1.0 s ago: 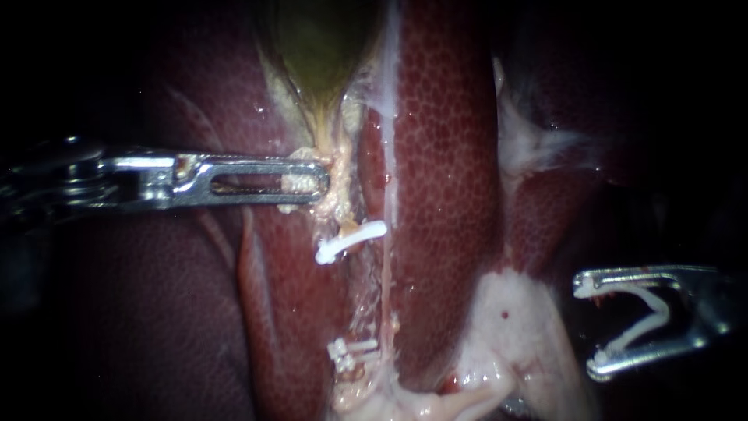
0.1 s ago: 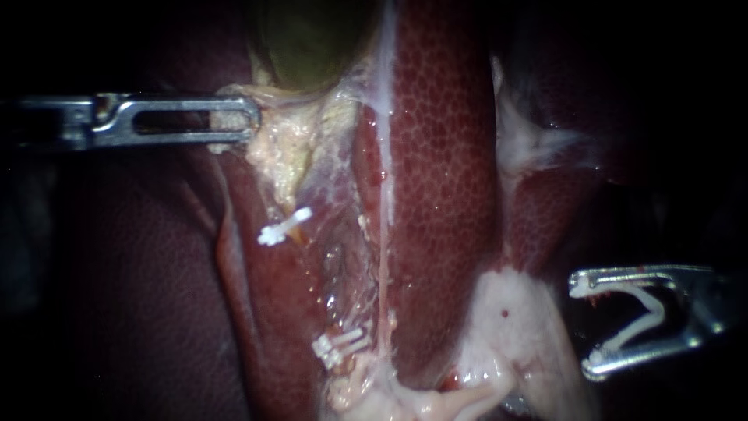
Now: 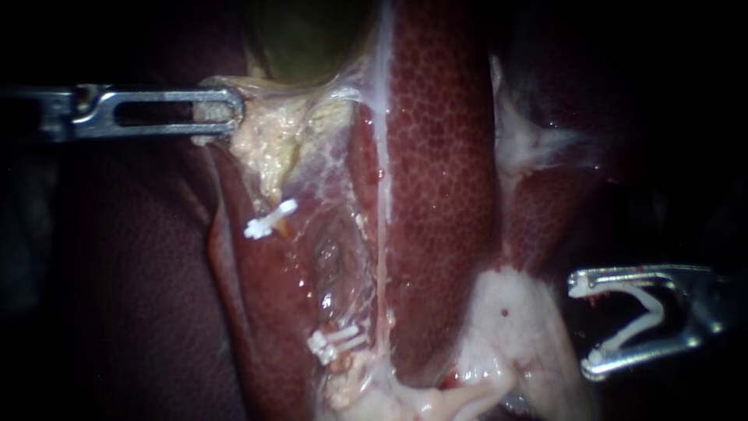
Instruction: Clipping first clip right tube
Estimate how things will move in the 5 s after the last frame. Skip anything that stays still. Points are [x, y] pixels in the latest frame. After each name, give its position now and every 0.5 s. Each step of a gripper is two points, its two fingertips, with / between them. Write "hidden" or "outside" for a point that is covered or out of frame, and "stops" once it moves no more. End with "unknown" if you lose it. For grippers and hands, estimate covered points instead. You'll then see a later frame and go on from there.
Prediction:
white V-shaped surgical clip: [621, 319] [616, 318] [545, 317] [463, 315] [428, 315] [411, 311] [400, 311] [388, 312] [376, 313] [373, 315] [372, 317]
right gripper: [570, 282]/[584, 372] [566, 282]/[580, 371] [498, 283]/[507, 366] [425, 285]/[427, 354] [395, 286]/[395, 350] [382, 285]/[379, 344] [370, 286]/[368, 343] [359, 288]/[357, 344] [347, 291]/[346, 345] [343, 295]/[342, 344] [340, 301]/[340, 343]

